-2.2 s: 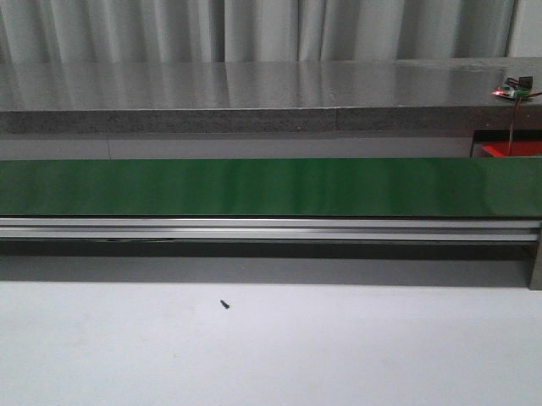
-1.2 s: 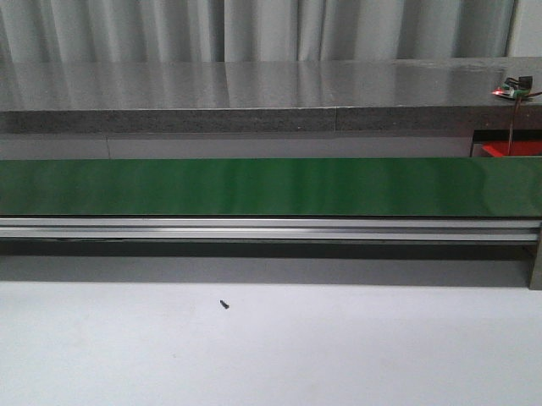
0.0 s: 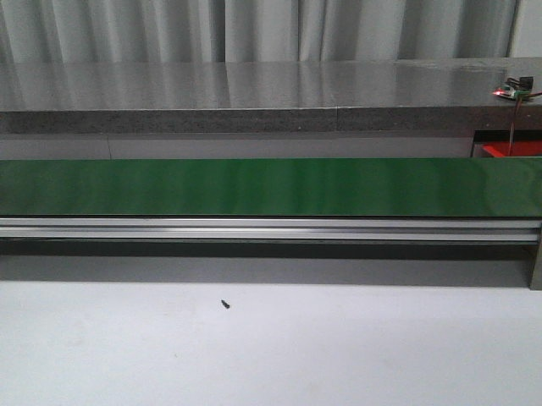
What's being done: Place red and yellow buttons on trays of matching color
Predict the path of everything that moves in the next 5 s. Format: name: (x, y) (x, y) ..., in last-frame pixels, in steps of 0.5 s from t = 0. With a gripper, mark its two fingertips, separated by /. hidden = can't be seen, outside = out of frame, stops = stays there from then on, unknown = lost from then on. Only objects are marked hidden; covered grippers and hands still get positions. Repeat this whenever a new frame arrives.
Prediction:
yellow push button: hidden hidden hidden (5, 169) (15, 161) (34, 158) (58, 158) (80, 158) (102, 158) (124, 158) (148, 158)

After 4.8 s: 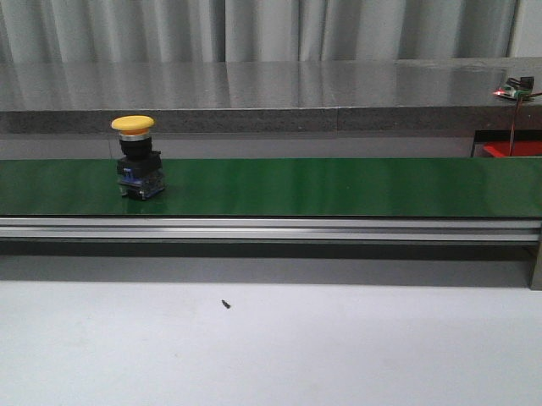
yellow push button: (138, 158) (163, 158) (189, 158) (214, 158) (239, 158) (263, 158) (287, 158) (313, 158) (338, 157) (364, 157) (387, 157)
yellow push button: hidden hidden hidden hidden hidden (18, 162) (39, 162) (63, 161) (87, 161) (112, 161) (134, 161)
robot's right gripper: outside outside outside outside outside outside outside outside (422, 37)/(499, 47) (374, 56)/(447, 70) (364, 136)/(433, 143)

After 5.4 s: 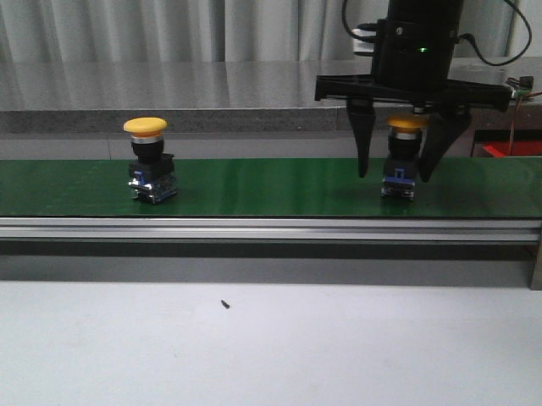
yellow push button: (403, 157) (440, 123) (534, 61) hidden hidden hidden hidden hidden hidden hidden hidden
yellow push button: (151, 161) (171, 161) (194, 161) (217, 161) (241, 161) (266, 161) (290, 161) (313, 161) (337, 161) (360, 161) (387, 160)
robot's right gripper: (372, 166)/(423, 170) (413, 132)/(452, 133) outside outside outside outside outside outside (536, 48)/outside (412, 52)/(470, 60) (366, 87)/(419, 97)

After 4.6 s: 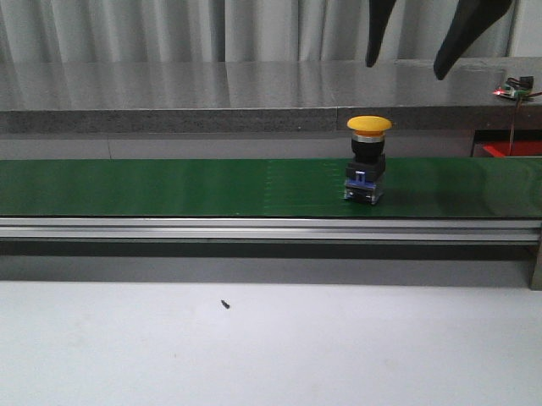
yellow push button: (367, 161) (395, 160) (418, 160) (436, 159) hidden hidden hidden hidden hidden hidden hidden
robot's right gripper: (385, 59)/(440, 68) (372, 98)/(425, 106) (399, 139)/(453, 143) (416, 162)/(455, 164) (451, 116)/(493, 114) outside outside outside outside outside outside

